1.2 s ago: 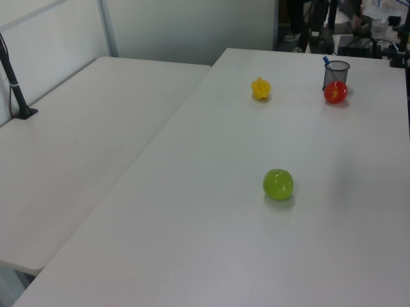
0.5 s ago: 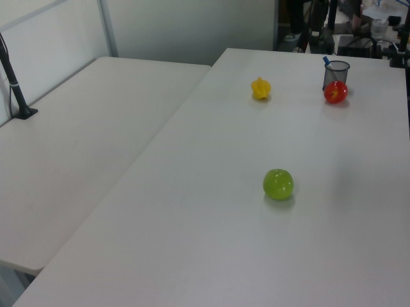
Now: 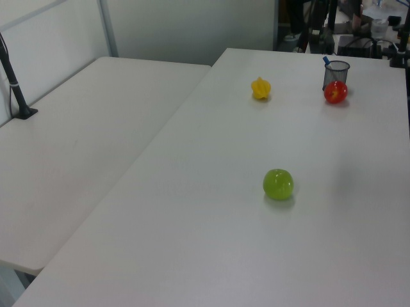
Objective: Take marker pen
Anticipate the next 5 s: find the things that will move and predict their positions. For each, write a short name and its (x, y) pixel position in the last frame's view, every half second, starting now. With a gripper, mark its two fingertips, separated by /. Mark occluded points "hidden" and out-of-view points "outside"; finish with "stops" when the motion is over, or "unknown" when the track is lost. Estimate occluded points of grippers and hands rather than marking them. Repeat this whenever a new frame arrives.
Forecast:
white marker with blue cap: (333, 72) (333, 72) (333, 72) (333, 72) (333, 72) (333, 72) (333, 72) (333, 73) (333, 68) (331, 44) (317, 41)
black two-finger gripper: (315, 34)/(318, 26) (317, 26)/(321, 19) (312, 15)/(320, 10) (308, 12)/(320, 8) (311, 24)/(324, 21) (317, 42)/(329, 38) (322, 56)/(331, 50) (323, 63)/(328, 57) (323, 58)/(326, 54) (322, 31)/(324, 28) (308, 26)/(311, 23)

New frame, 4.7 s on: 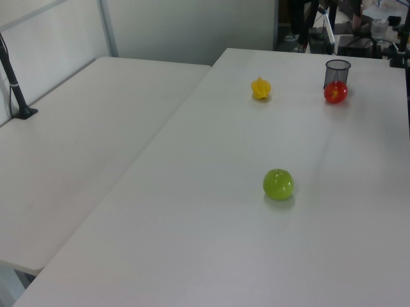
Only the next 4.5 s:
white marker with blue cap: (328, 26) (307, 54) (289, 90) (281, 135) (272, 156) (267, 165) (263, 173) (263, 173) stops
black two-finger gripper: (321, 12)/(324, 10) (296, 38)/(299, 36) (275, 76)/(278, 72) (265, 123)/(267, 120) (254, 146)/(257, 142) (249, 155)/(254, 146) (247, 148)/(252, 138) (263, 117)/(267, 107) (291, 79)/(295, 69) (308, 60)/(311, 51)

